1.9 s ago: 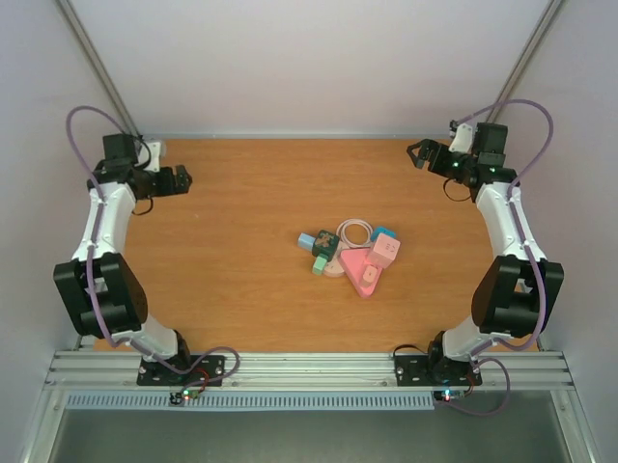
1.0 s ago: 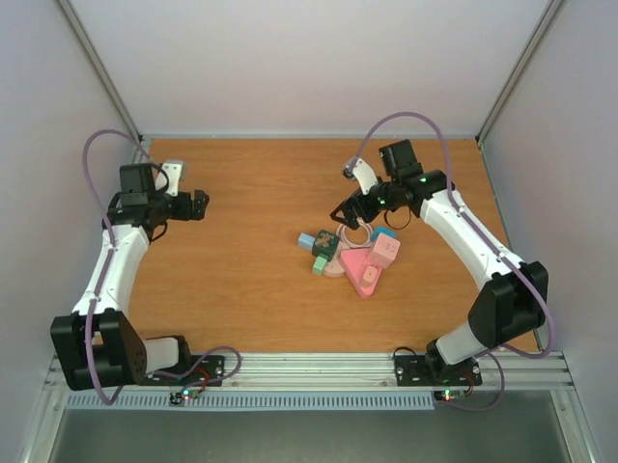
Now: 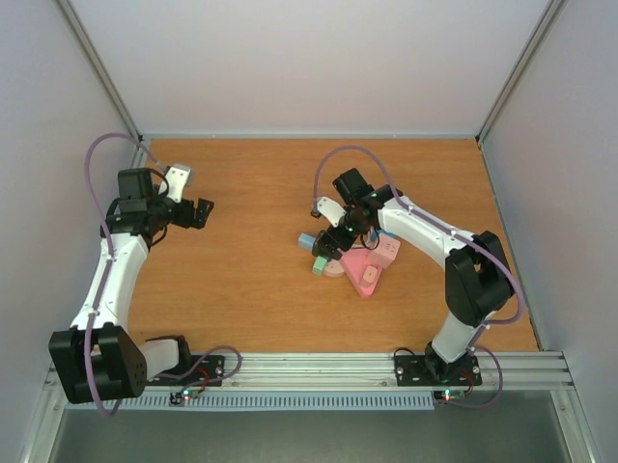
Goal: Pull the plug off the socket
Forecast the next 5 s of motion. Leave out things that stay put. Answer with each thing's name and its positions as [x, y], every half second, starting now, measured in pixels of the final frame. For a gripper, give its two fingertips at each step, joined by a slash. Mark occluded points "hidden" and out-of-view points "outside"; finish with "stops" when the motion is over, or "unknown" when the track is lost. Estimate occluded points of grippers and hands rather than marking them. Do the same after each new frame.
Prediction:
light green plug: [320, 264] [318, 262] [311, 252] [305, 244] [305, 240] [304, 238] hidden hidden hidden hidden hidden
light blue plug: [306, 241] [306, 238] [303, 228] [300, 220] [300, 216] [299, 214] [299, 214] [297, 214] stops
dark green cube adapter: [325, 245] [325, 243] [321, 235] [317, 229] [316, 225] [315, 223] [315, 223] [313, 223] stops
round pale pink socket: [334, 258] [332, 258] [326, 250] [322, 244] [321, 242] [321, 240] [321, 240] [319, 240] stops
pink triangular socket with adapters: [369, 264] [368, 265] [359, 259] [351, 255] [349, 253] [348, 252] [348, 252] [346, 253] stops
coiled pale pink cable: [354, 233] [354, 233] [353, 229] [351, 226] [350, 224] [350, 223] [350, 223] [348, 223] stops
robot's left gripper: [180, 194]/[213, 204] [181, 196]/[214, 207] [199, 203]/[228, 216] [253, 221]/[274, 235] [285, 239]/[301, 259] [295, 234]/[307, 249] [303, 230]/[311, 239] [303, 232]/[309, 239] [299, 235]/[305, 241] [296, 236]/[303, 242] [293, 243]/[299, 250]
robot's right gripper: [320, 257]/[329, 231] [320, 252]/[326, 236] [311, 241]/[320, 226] [308, 236]/[319, 222] [307, 234]/[318, 221] [306, 232]/[317, 220] [306, 232]/[317, 219] [306, 232]/[317, 219] [303, 233]/[314, 220] [301, 234]/[313, 221] [305, 226]/[317, 212]

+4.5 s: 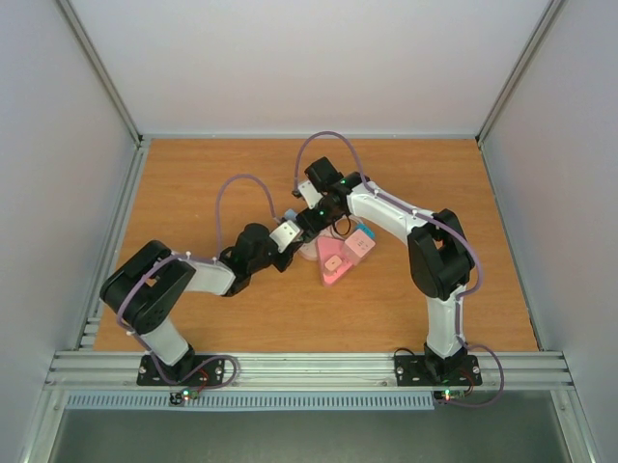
light green plug: hidden hidden hidden [241, 207] [203, 186] [191, 175] [193, 175] [193, 179] [179, 183] stops
robot's left gripper: [296, 236]/[302, 243] [292, 243]/[299, 249] [278, 231]/[285, 236] [238, 202]/[245, 202] [194, 180]/[201, 178] [184, 170]/[190, 167] [187, 172]/[194, 169] [181, 176]/[195, 169] [166, 181]/[180, 173] [160, 179]/[175, 172] [161, 183]/[178, 178]

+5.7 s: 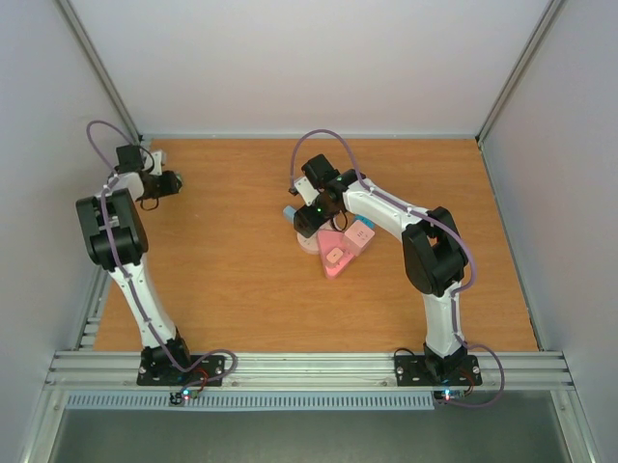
light green plug: [178, 180] [191, 179] stops
light blue plug: [291, 213] [291, 213] [291, 213] [289, 215] [285, 225] [287, 242] [300, 257] [312, 262] stops
dark green cube adapter: [307, 222] [307, 222] [307, 222] [306, 224] [303, 231] [306, 245] [319, 257] [331, 262] stops
round pale pink socket: [313, 236] [313, 236] [313, 236] [313, 237] [311, 242] [315, 255] [328, 266] [340, 271] stops
pink triangular socket with adapters: [342, 247] [342, 247] [342, 247] [342, 247] [343, 247] [351, 253] [366, 263] [378, 269] stops
robot's left gripper: [170, 187]/[180, 184] [189, 184]/[194, 181] [182, 184]/[192, 176] [163, 189]/[178, 178] [175, 179]/[193, 181] [235, 198]/[246, 215] [284, 222]/[290, 244] [310, 247]/[311, 271] [316, 253]/[316, 270] [319, 259]/[319, 269] [317, 258]/[317, 268]
robot's right gripper: [298, 231]/[308, 217] [298, 231]/[308, 217] [298, 231]/[308, 217] [297, 232]/[307, 217] [297, 241]/[303, 224] [303, 256]/[305, 238] [318, 268]/[319, 249] [332, 273]/[332, 254] stops

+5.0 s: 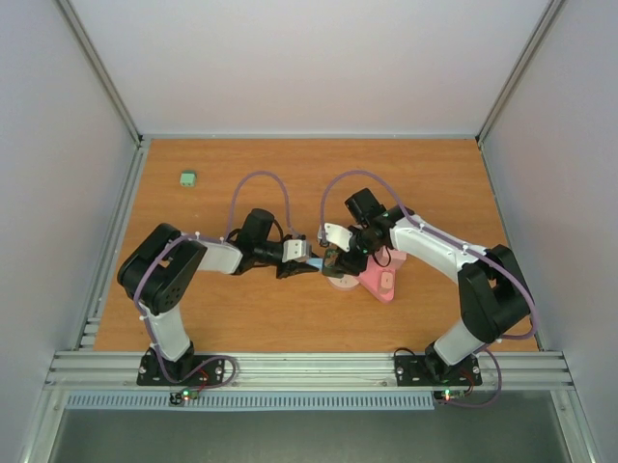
light blue plug: [314, 263] [301, 263] [290, 230] [254, 207] [220, 188] [217, 180] [218, 178] [216, 179] [214, 179] [214, 179] hidden
dark green cube adapter: [334, 262] [337, 263] [337, 263] [336, 261] [334, 259] [333, 257] [331, 256] [328, 256] [321, 257] [313, 260] [312, 260]
round pale pink socket: [343, 271] [345, 272] [345, 272] [344, 272] [342, 271] [341, 270] [338, 269] [335, 269] [329, 270] [321, 271] [319, 272]
pink triangular socket with adapters: [380, 270] [382, 271] [382, 271] [381, 270] [380, 269] [379, 269] [377, 270] [373, 270] [366, 269] [358, 269] [358, 273]
coiled pale pink cable: hidden hidden hidden hidden [361, 242] [361, 242] [360, 242] [357, 242] [351, 242] [343, 242] [340, 244]
robot's left gripper: [317, 258]/[317, 268] [305, 259]/[304, 268] [292, 228]/[295, 236] [254, 193]/[260, 196] [215, 186]/[221, 184] [212, 179]/[219, 177] [213, 175]/[219, 173] [209, 178]/[223, 173] [196, 168]/[221, 162] [202, 172]/[228, 175] [231, 187]/[252, 202]
robot's right gripper: [336, 276]/[335, 256] [339, 276]/[338, 257] [338, 273]/[337, 255] [336, 271]/[337, 253] [333, 266]/[334, 249] [330, 264]/[333, 248] [327, 263]/[330, 247] [323, 263]/[326, 247] [317, 264]/[319, 248] [307, 268]/[309, 251] [306, 273]/[308, 253]

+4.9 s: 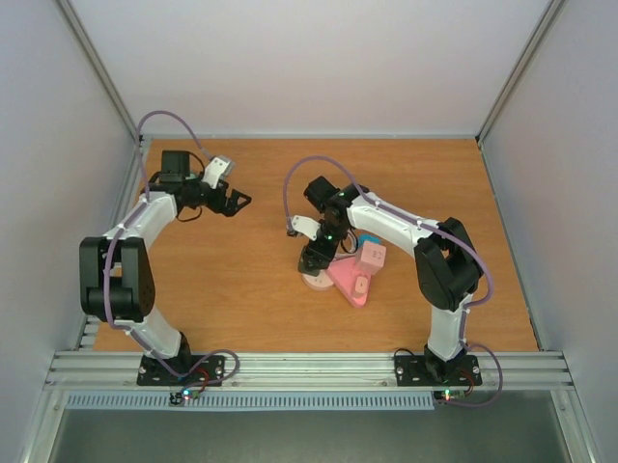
robot's left gripper: [228, 185]/[250, 200] [249, 195]/[264, 217] [285, 219]/[285, 251] [306, 234]/[302, 264] [314, 242]/[308, 269] [315, 252]/[310, 272] [315, 252]/[311, 272] stops
robot's right gripper: [306, 272]/[307, 252] [313, 266]/[316, 244] [338, 279]/[340, 265] stops

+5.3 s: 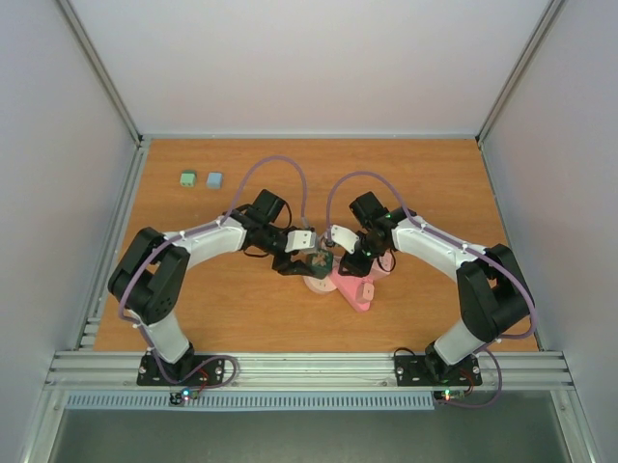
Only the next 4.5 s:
dark green cube adapter: [321, 264] [321, 265] [322, 264] [326, 262] [326, 267] [299, 244] [255, 196] [228, 163] [237, 174] [245, 177]
robot's left gripper: [317, 254]/[314, 274] [318, 255]/[314, 275] [318, 254]/[316, 273] [323, 252]/[319, 273] [324, 253]/[319, 275] [300, 243]/[298, 264] [231, 176]/[242, 186] [220, 165]/[231, 166] [232, 180]/[242, 178] [235, 183]/[247, 180]
robot's right gripper: [339, 275]/[340, 264] [339, 275]/[340, 264] [339, 275]/[340, 264] [339, 275]/[340, 264] [339, 275]/[340, 264] [338, 274]/[340, 261] [324, 250]/[328, 230] [327, 244]/[334, 224] [348, 235]/[359, 216] [358, 235]/[370, 217]

